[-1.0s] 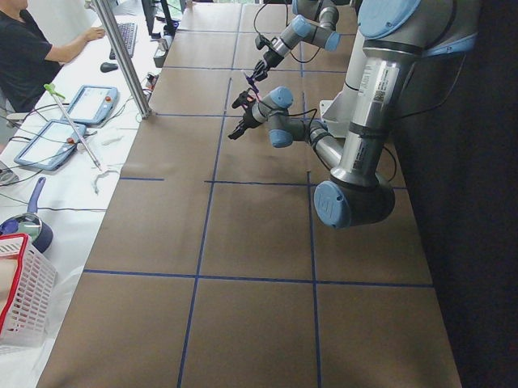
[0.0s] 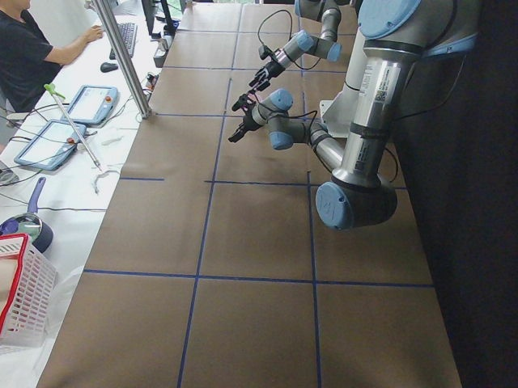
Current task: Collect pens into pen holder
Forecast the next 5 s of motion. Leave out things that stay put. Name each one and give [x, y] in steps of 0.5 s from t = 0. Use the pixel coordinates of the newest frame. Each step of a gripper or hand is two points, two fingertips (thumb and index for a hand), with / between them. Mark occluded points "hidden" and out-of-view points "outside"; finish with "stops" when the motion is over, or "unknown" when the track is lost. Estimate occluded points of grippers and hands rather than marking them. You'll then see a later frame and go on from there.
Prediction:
purple pen: [256, 97] [255, 102] [254, 107] stops
person's right hand: [98, 26]/[104, 30] [98, 26]/[104, 30] [99, 27]/[104, 30] [99, 27]/[104, 30] [98, 26]/[104, 29] [96, 25]/[103, 27] [95, 23]/[102, 25] [87, 26]/[94, 29] [77, 30]/[85, 34] [68, 43]/[76, 48] [59, 59]/[68, 66]
robot's left gripper: [230, 141]/[240, 129] [226, 159]/[236, 147] [220, 198]/[230, 181] [216, 241]/[227, 218] [215, 260]/[223, 233] [221, 253]/[229, 225] [234, 267]/[240, 237] [242, 279]/[247, 249] [248, 274]/[252, 244] stops
robot's right gripper: [250, 94]/[250, 87] [250, 82]/[249, 73] [239, 55]/[239, 47] [240, 22]/[239, 15] [250, 7]/[248, 0] [257, 0]/outside outside [260, 5]/outside [264, 1]/outside stops

